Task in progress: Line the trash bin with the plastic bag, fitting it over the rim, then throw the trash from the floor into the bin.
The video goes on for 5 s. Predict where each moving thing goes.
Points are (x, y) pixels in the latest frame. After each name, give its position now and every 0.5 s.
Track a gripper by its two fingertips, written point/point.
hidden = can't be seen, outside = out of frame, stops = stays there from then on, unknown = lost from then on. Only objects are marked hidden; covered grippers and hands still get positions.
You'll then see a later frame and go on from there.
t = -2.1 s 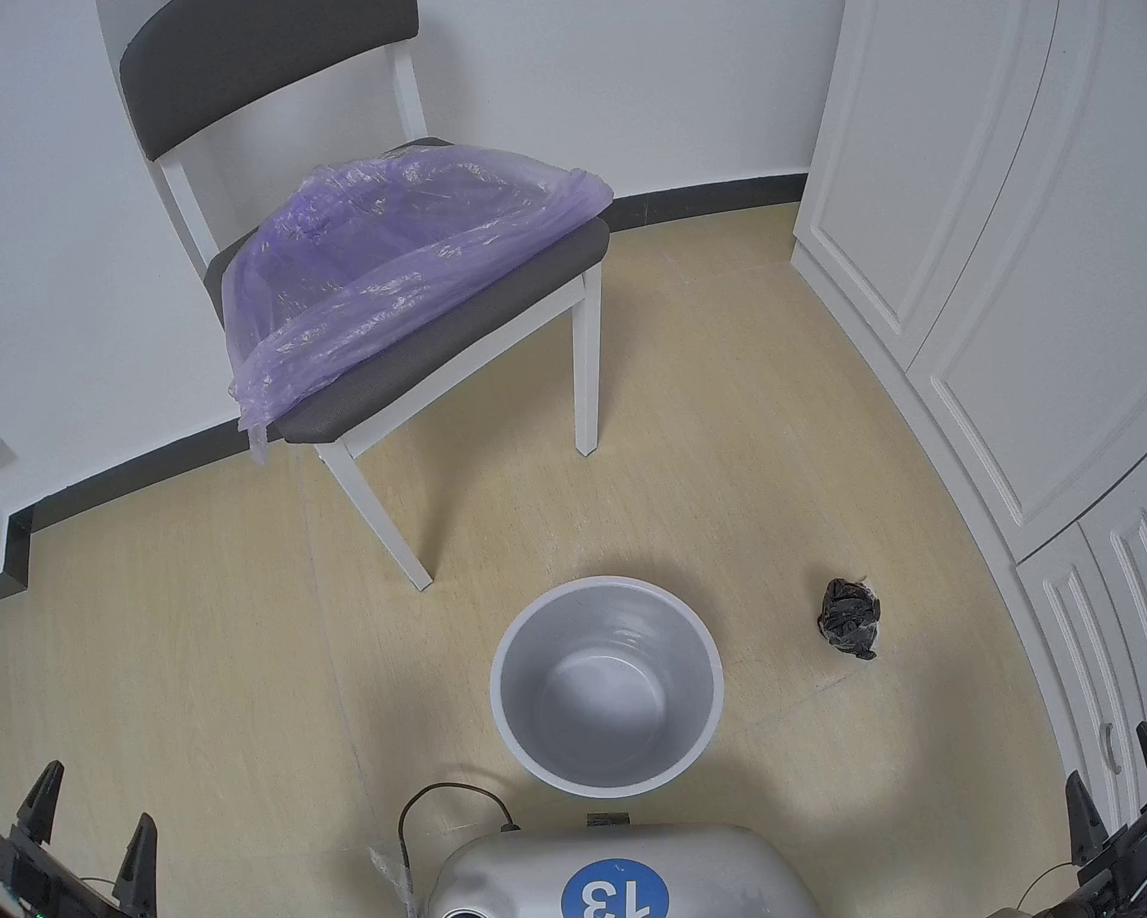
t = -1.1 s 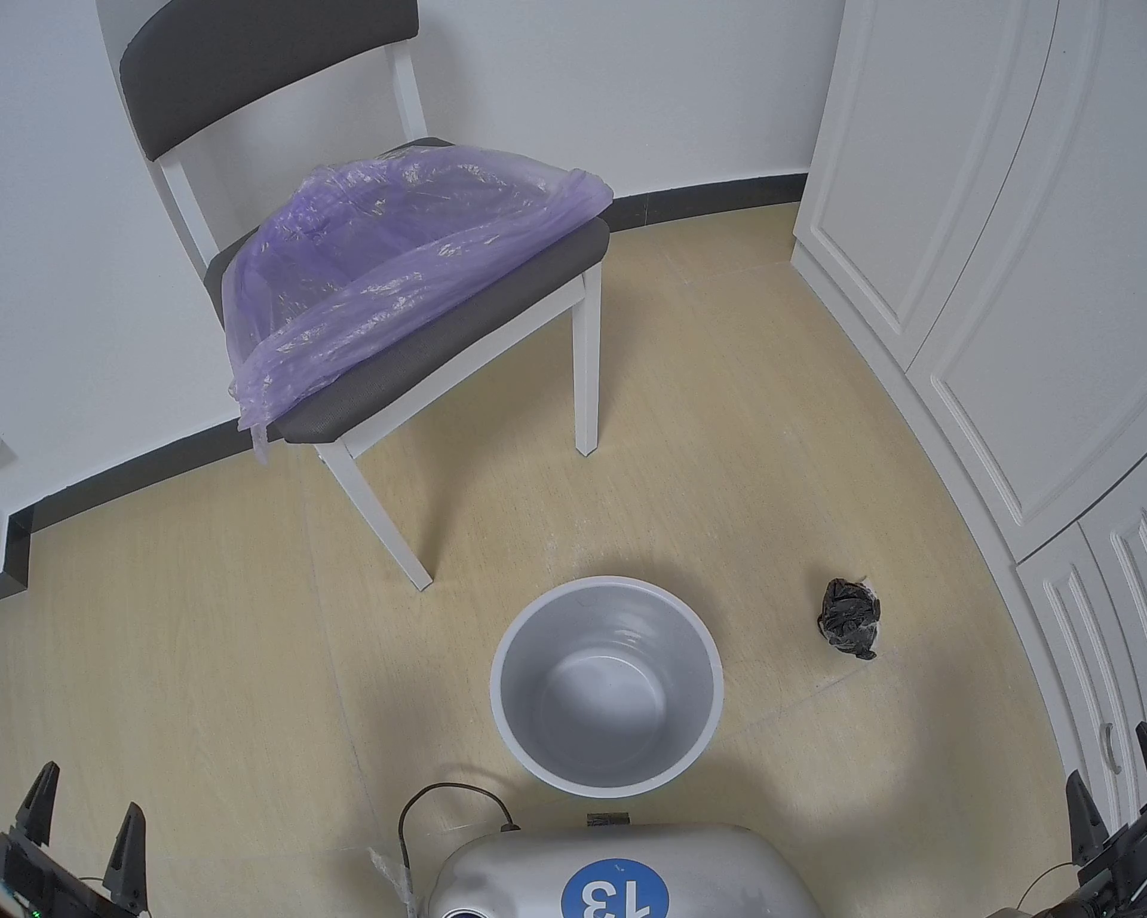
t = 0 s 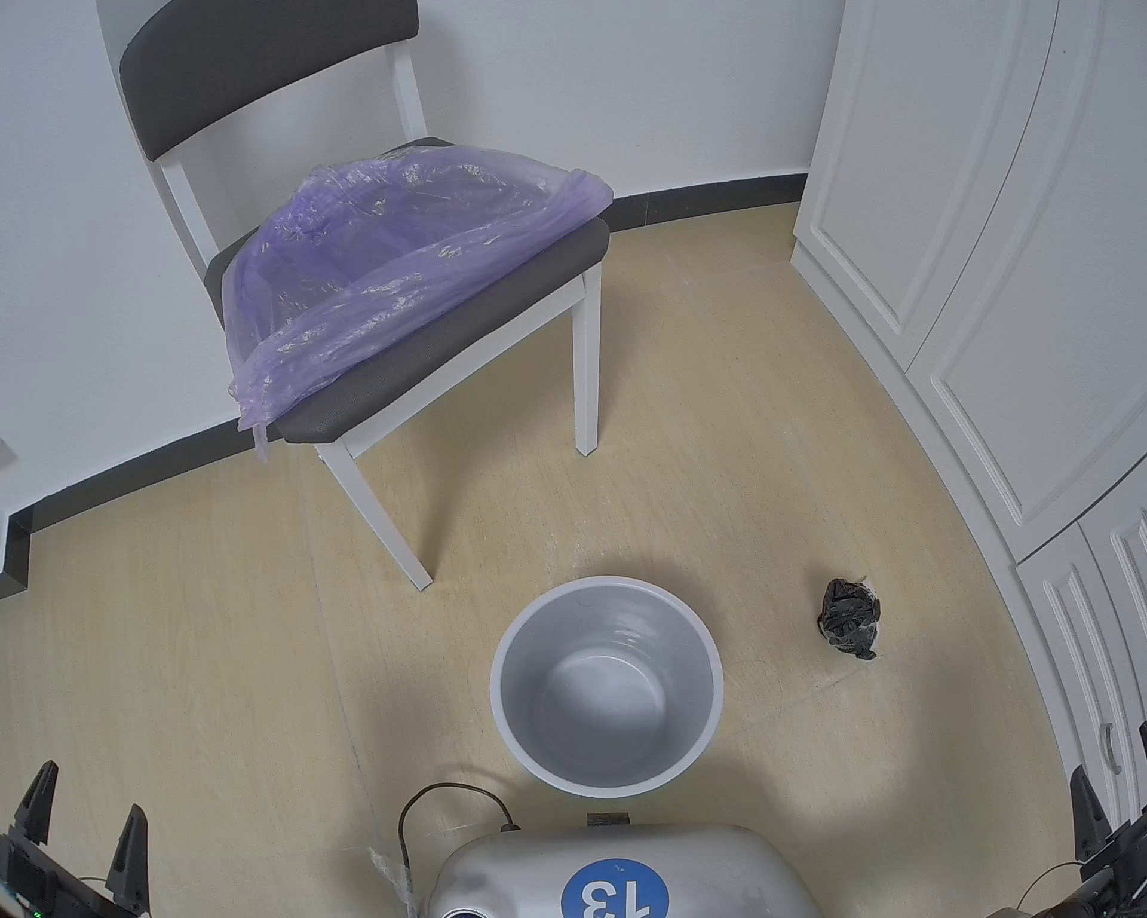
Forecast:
robot's left gripper: (61, 769)/(145, 814) (60, 769)/(144, 813) (61, 770)/(140, 810) (59, 769)/(142, 811) (59, 769)/(143, 812) (59, 769)/(142, 812) (62, 769)/(146, 815) (42, 750)/(117, 796) outside/(17, 688) outside/(25, 676) outside
robot's right gripper: (1083, 767)/(1145, 728) (1081, 770)/(1145, 727) (1083, 767)/(1145, 728) (1084, 766)/(1145, 728) (1086, 764)/(1145, 729) (1086, 764)/(1145, 729) (1084, 766)/(1144, 729) (1092, 760)/outside (1146, 717)/outside outside outside

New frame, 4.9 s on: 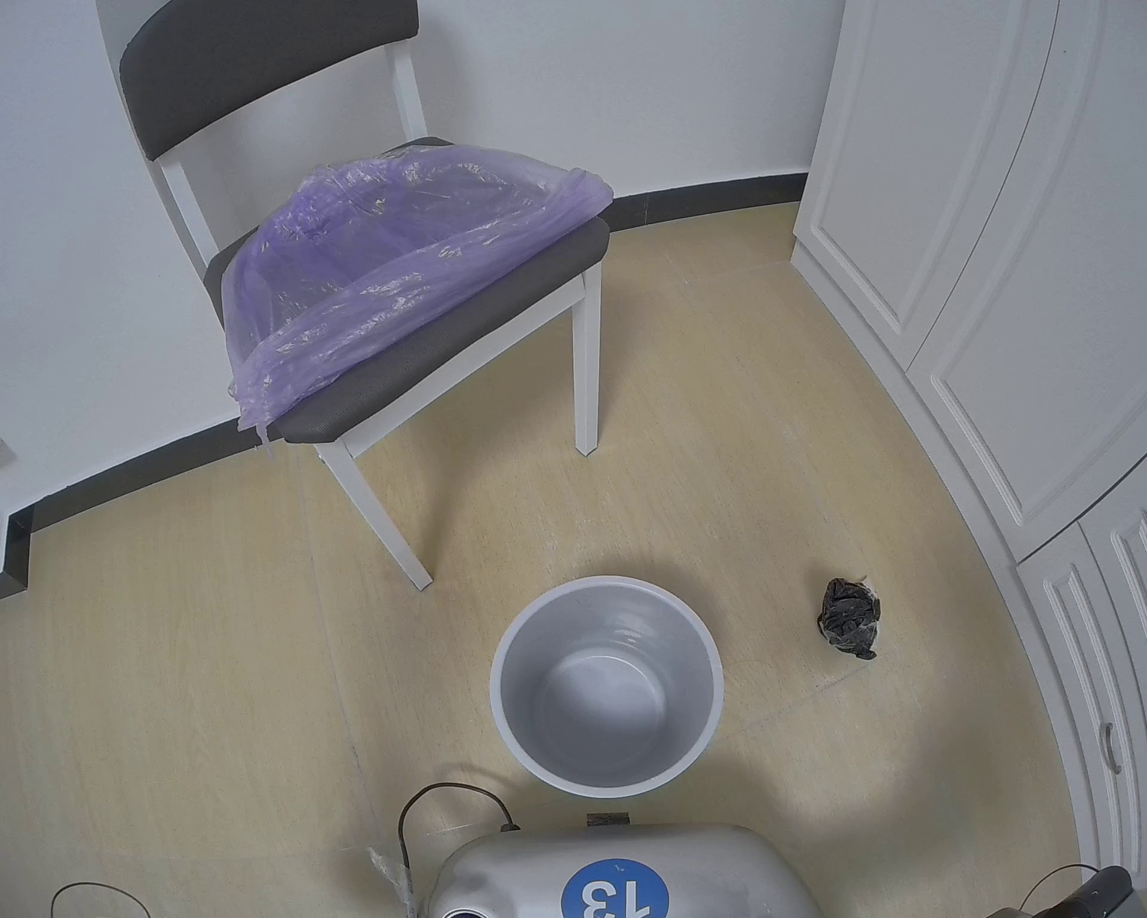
purple plastic bag: (391, 265) (391, 265) (391, 265) (391, 265) (391, 265) (391, 261) (391, 257) (389, 253) (388, 251) (396, 254) (418, 256)
robot's left gripper: outside outside/(19, 539) (51, 464)/(141, 493) (117, 437)/(207, 472) (171, 418)/(257, 452) (204, 392)/(289, 424) (208, 385)/(293, 416) (205, 369)/(289, 397) (265, 379)/(270, 380) (270, 316)/(275, 317) (265, 182)/(271, 182)
robot's right gripper: outside outside (1086, 424)/(1142, 409) (1062, 419)/(1122, 406) (1063, 397)/(1124, 388) (1064, 390)/(1125, 383) (1070, 386)/(1130, 380) (1073, 374)/(1132, 371) (1071, 371)/(1130, 368) (1024, 340)/(1091, 339) (960, 373)/(1034, 364)

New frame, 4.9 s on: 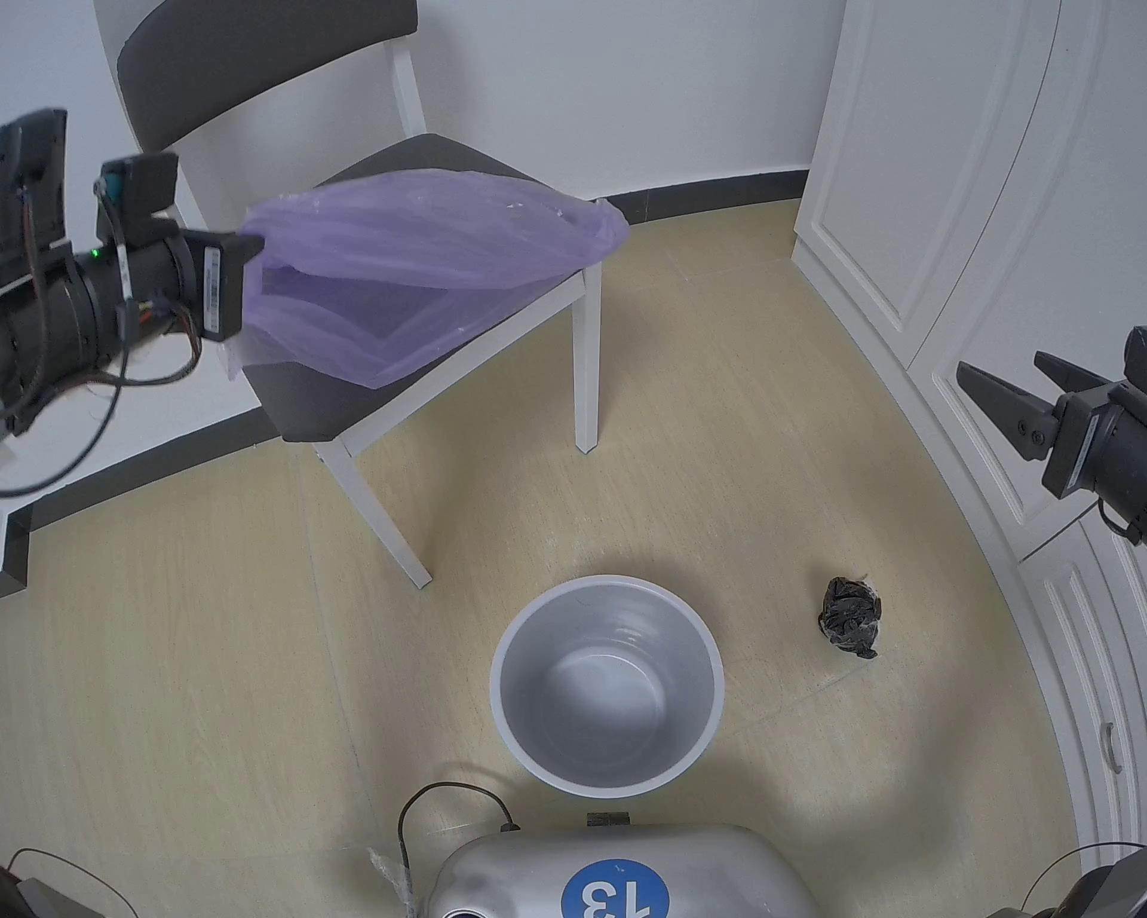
purple plastic bag: (418, 265) (418, 219) (474, 225) (522, 227) (522, 205) (515, 212) (509, 228) (522, 246) (563, 294) (598, 425) (628, 545)
robot's left gripper: (258, 219)/(264, 220) (310, 25)/(318, 25) outside outside outside outside outside outside (395, 118)/(404, 120) (273, 358)/(279, 364) (300, 459)/(307, 464)
robot's right gripper: (965, 369)/(1038, 361) (931, 416)/(1005, 402) (839, 476)/(924, 448) (810, 507)/(902, 478) (792, 489)/(888, 469) (795, 399)/(890, 400) (788, 344)/(880, 358) (790, 392)/(816, 395) (841, 413)/(845, 413) (921, 485)/(924, 484) (969, 546)/(972, 544)

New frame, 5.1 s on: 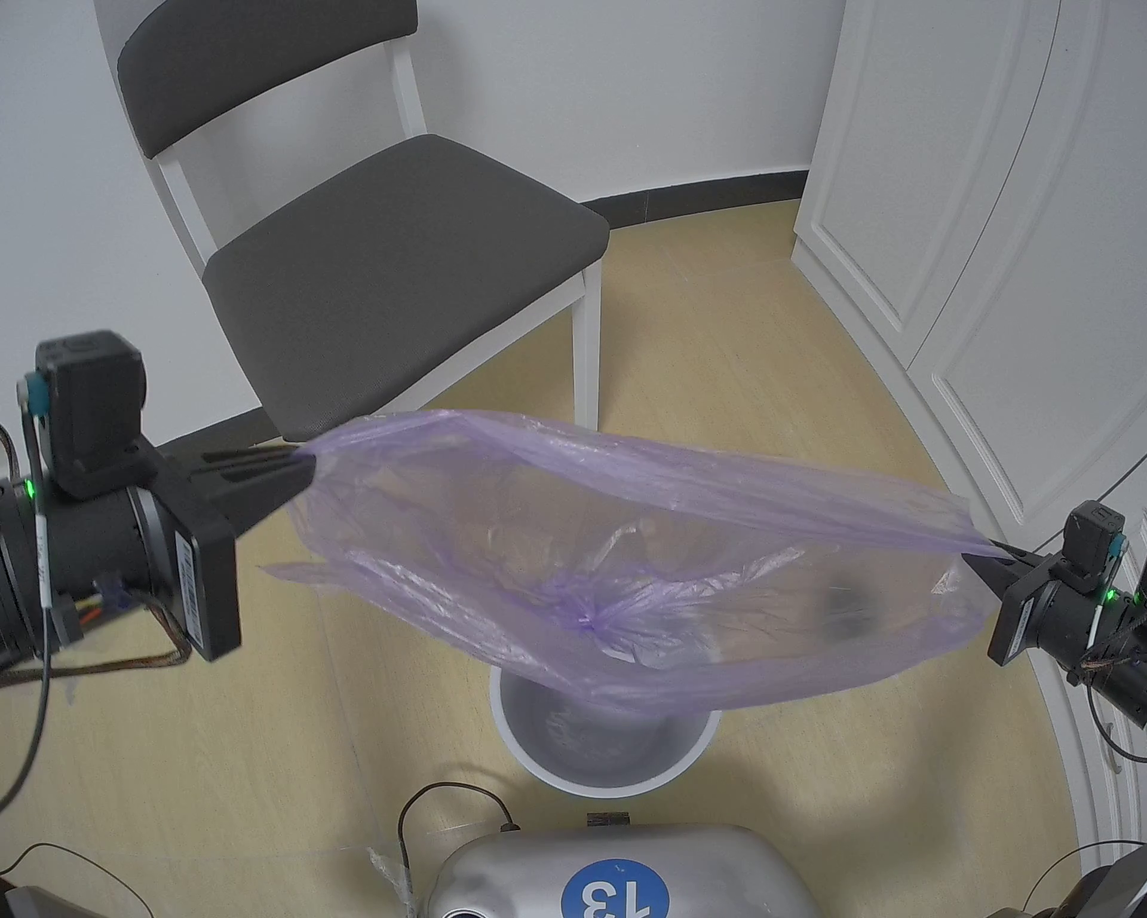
purple plastic bag: (634, 568) (656, 559) (672, 576) (670, 620) (667, 665) (672, 719) (674, 748) (682, 750) (691, 730) (716, 691) (727, 672)
robot's left gripper: (314, 483)/(321, 489) (512, 441)/(521, 446) (638, 539)/(647, 544) (494, 570)/(501, 575) (354, 701)/(359, 707) (342, 713)/(347, 718) (333, 754)/(338, 760) (324, 748)/(329, 754) (325, 713)/(330, 719) (363, 635)/(368, 641) (559, 546)/(565, 552)
robot's right gripper: (966, 538)/(970, 536) (851, 394)/(856, 392) (833, 496)/(837, 493) (914, 502)/(918, 499) (941, 577)/(944, 574) (977, 664)/(980, 662) (992, 694)/(995, 691) (1004, 714)/(1008, 710) (1015, 710)/(1018, 706) (1046, 621)/(1049, 616) (999, 540)/(1002, 534)

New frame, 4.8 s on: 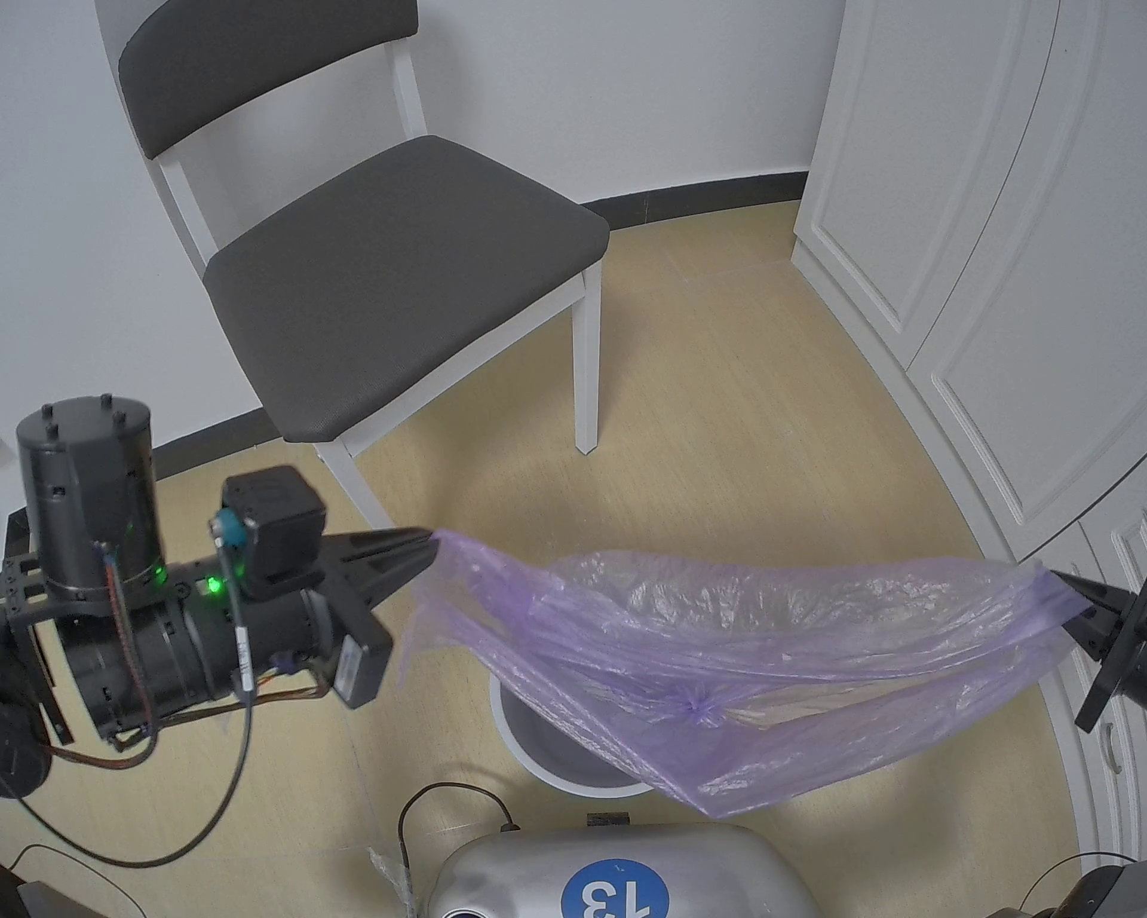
purple plastic bag: (738, 665) (711, 681) (683, 697) (656, 714) (663, 708) (657, 703) (634, 699) (616, 699) (623, 714) (629, 730) (633, 737)
robot's left gripper: (454, 546)/(459, 552) (664, 557)/(671, 563) (647, 592)/(654, 598) (636, 585)/(642, 590) (626, 545)/(632, 548) (572, 554)/(577, 557) (509, 629)/(513, 632) (486, 674)/(490, 677) (445, 720)/(449, 724) (450, 712)/(454, 716) (453, 687)/(457, 690)
robot's right gripper: (1039, 575)/(1042, 570) (876, 515)/(880, 509) (754, 586)/(757, 581) (767, 640)/(771, 636) (804, 671)/(807, 667) (791, 679)/(795, 675) (708, 622)/(712, 620) (713, 581)/(716, 578) (777, 656)/(780, 653) (790, 686)/(793, 682) (778, 807)/(825, 728)

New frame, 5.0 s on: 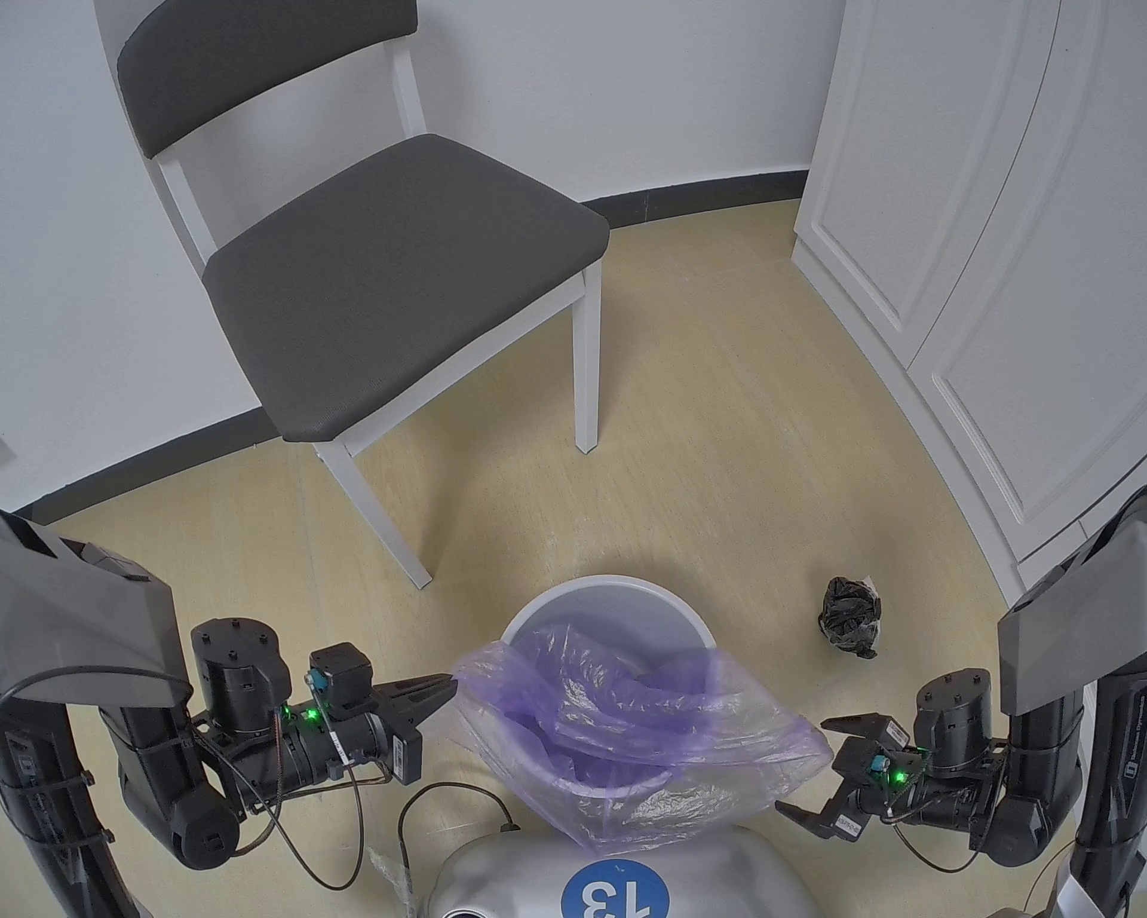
purple plastic bag: (633, 737) (633, 737) (633, 737) (633, 735) (633, 733) (633, 728) (634, 720) (638, 699) (638, 687) (640, 700) (641, 714)
robot's left gripper: (453, 687)/(457, 690) (453, 692)/(457, 695) (430, 692)/(472, 723) (394, 699)/(473, 758) (375, 700)/(455, 760) (370, 695)/(451, 755) (361, 691)/(443, 748) (350, 676)/(435, 733) (374, 660)/(460, 721) (390, 632)/(478, 696) (415, 662)/(497, 739)
robot's right gripper: (778, 807)/(825, 728) (755, 765)/(815, 666) (656, 729)/(706, 627) (628, 703)/(647, 599) (645, 710)/(657, 617) (657, 715)/(666, 649) (660, 669)/(660, 664) (678, 555)/(680, 551) (668, 519)/(671, 517) (639, 528)/(691, 479) (731, 626)/(756, 523)

